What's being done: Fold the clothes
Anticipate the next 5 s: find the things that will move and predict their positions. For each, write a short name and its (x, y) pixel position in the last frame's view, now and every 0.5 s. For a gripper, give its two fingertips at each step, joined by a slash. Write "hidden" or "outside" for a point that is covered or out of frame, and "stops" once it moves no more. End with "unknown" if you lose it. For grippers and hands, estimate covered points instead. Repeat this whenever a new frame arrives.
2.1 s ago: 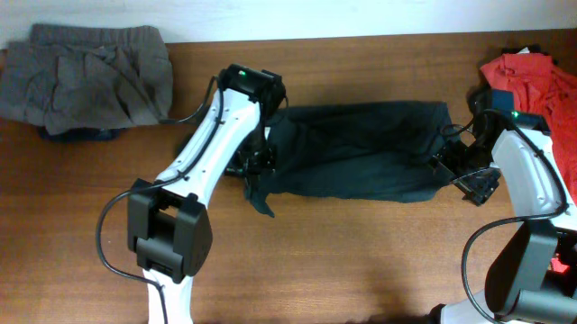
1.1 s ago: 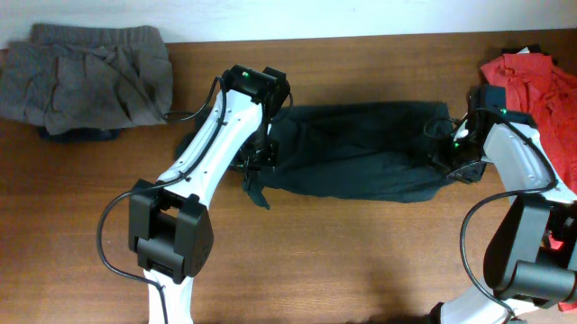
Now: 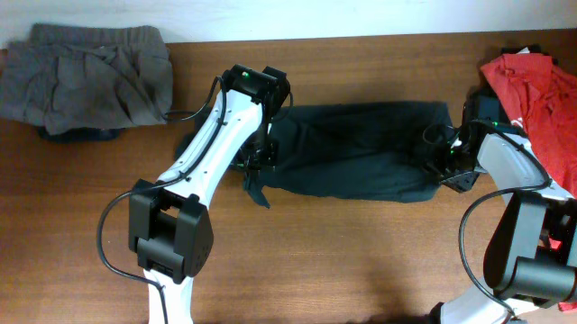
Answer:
dark green T-shirt: (332, 151) (340, 167) (350, 188) (356, 206) (344, 212) (331, 218) (321, 223) (321, 223) (321, 223) (321, 222) (316, 206)
robot's left gripper: (248, 177)/(249, 177) (242, 182)/(242, 182) (246, 179)/(246, 179) (261, 200)/(262, 201) (219, 194)/(274, 206) (222, 130)/(260, 133) (241, 157)/(241, 157) (252, 175)/(252, 175) (253, 173)/(253, 173) (257, 163)/(257, 163) (258, 157)/(258, 157)
robot's right gripper: (427, 169)/(444, 180) (446, 179)/(446, 179) (470, 199)/(471, 199) (499, 203)/(499, 203) (469, 191)/(517, 216) (468, 160)/(487, 170) (398, 176)/(398, 176) (370, 186)/(370, 186) (352, 195)/(354, 195) (349, 188)/(352, 189) (355, 168)/(359, 169)

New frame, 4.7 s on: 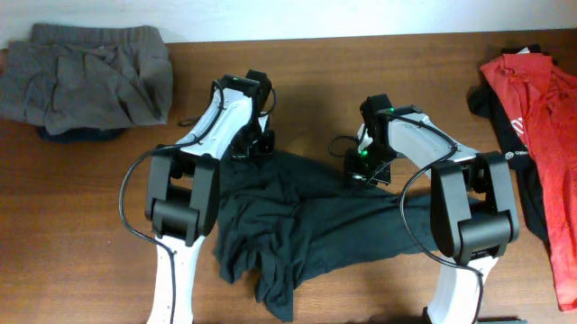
dark green T-shirt: (321, 221) (312, 195) (296, 175) (290, 167) (290, 167) (290, 167) (290, 167) (290, 167) (290, 167) (291, 165) (291, 161)
robot's left gripper: (258, 165)/(258, 165) (250, 135)/(250, 135) (225, 93)/(225, 93) (186, 55)/(229, 53) (197, 60)/(245, 56) (178, 147)/(230, 140) (220, 245)/(266, 243) (231, 263)/(273, 258) (236, 257)/(268, 252) (251, 253)/(251, 253) (231, 218)/(231, 218)
robot's right gripper: (348, 184)/(352, 185) (375, 151)/(378, 152) (413, 132)/(416, 134) (447, 85)/(477, 101) (454, 101)/(502, 122) (447, 153)/(498, 173) (436, 161)/(484, 180) (437, 156)/(485, 174) (437, 156)/(485, 174) (438, 152)/(485, 172) (430, 153)/(470, 175)

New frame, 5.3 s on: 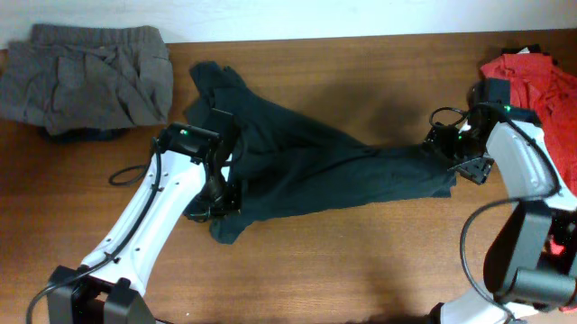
dark green T-shirt: (291, 160) (291, 160) (291, 160) (291, 160) (296, 165) (312, 180) (321, 203) (321, 202) (319, 206) (318, 210) (317, 211)
robot's left gripper: (219, 217)/(219, 217) (218, 214)/(218, 214) (219, 212)/(219, 212) (219, 212)/(219, 212) (216, 215)/(216, 215) (210, 228)/(211, 228) (211, 249)/(211, 249) (215, 237)/(217, 237) (201, 221)/(249, 224) (222, 186)/(265, 188) (229, 175)/(270, 179)
robot's right gripper: (426, 150)/(462, 172) (420, 149)/(454, 171) (430, 155)/(462, 177) (438, 161)/(454, 171) (452, 170)/(452, 170) (475, 202)/(475, 202) (498, 229)/(501, 231) (489, 229)/(492, 231) (462, 191)/(509, 220) (404, 196)/(433, 205) (381, 197)/(407, 197)

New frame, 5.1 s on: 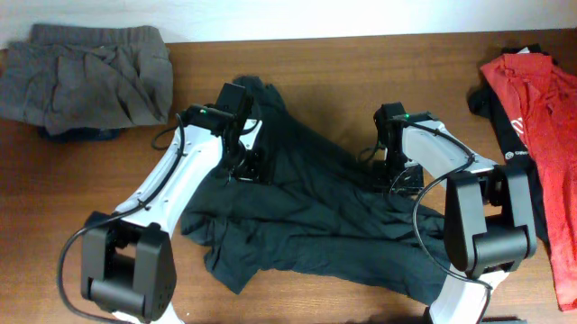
dark green T-shirt: (317, 211) (319, 192) (323, 179) (325, 175) (325, 175) (325, 175) (325, 175) (328, 171) (326, 172) (318, 176) (314, 178)
robot's left gripper: (230, 173)/(270, 178) (232, 182)/(271, 186) (233, 183)/(271, 187) (242, 178)/(280, 181) (272, 186)/(281, 187) (274, 199)/(274, 199) (271, 208)/(271, 208) (242, 206)/(242, 206) (213, 201)/(213, 201) (184, 201)/(184, 201) (173, 173)/(174, 172)
robot's right gripper: (385, 192)/(403, 193) (388, 153)/(388, 153) (392, 110)/(414, 112) (425, 127)/(466, 131) (417, 127)/(420, 127) (402, 145)/(402, 145) (396, 140)/(397, 140) (423, 128)/(424, 128) (438, 124)/(442, 125) (455, 107)/(463, 109) (453, 108)/(487, 116)

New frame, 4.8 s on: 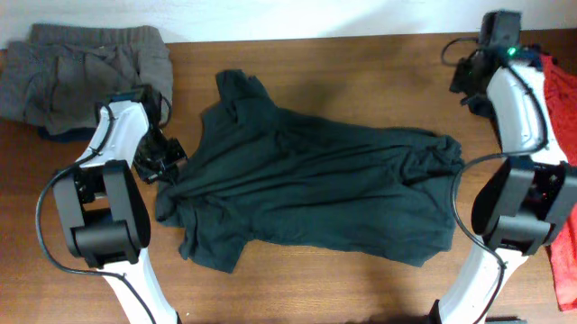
robot's left gripper: (173, 181)/(173, 181) (206, 170)/(206, 170) (257, 165)/(257, 165) (266, 183)/(266, 183) (267, 184)/(267, 184) (263, 156)/(264, 156) (262, 123)/(267, 123) (253, 123)/(258, 123) (254, 110)/(259, 110) (257, 88)/(262, 88) (229, 92)/(265, 89)
robot's right gripper: (463, 84)/(490, 90) (434, 139)/(456, 146) (421, 149)/(434, 154) (426, 126)/(430, 128) (434, 105)/(438, 106) (447, 83)/(481, 99) (439, 67)/(477, 89) (407, 84)/(446, 101) (398, 93)/(437, 107) stops

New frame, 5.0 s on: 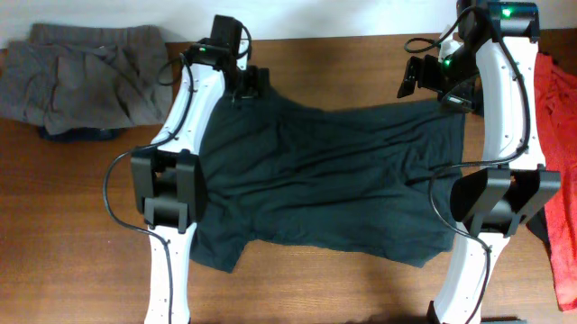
robot's left gripper: (229, 92)/(265, 89) (222, 93)/(249, 86) (241, 103)/(267, 98) (246, 102)/(263, 98) (254, 88)/(254, 88) (275, 40)/(275, 40) (302, 47)/(325, 47) (247, 76)/(272, 72) (259, 84)/(263, 84) (257, 99)/(257, 99) (255, 103)/(255, 103)
robot's right gripper: (399, 95)/(438, 109) (400, 96)/(439, 109) (400, 97)/(439, 110) (400, 98)/(439, 111) (401, 98)/(441, 110) (402, 98)/(442, 111) (402, 98)/(442, 111) (402, 104)/(439, 116) (394, 130)/(421, 138) (406, 117)/(411, 118) (408, 124)/(409, 124)

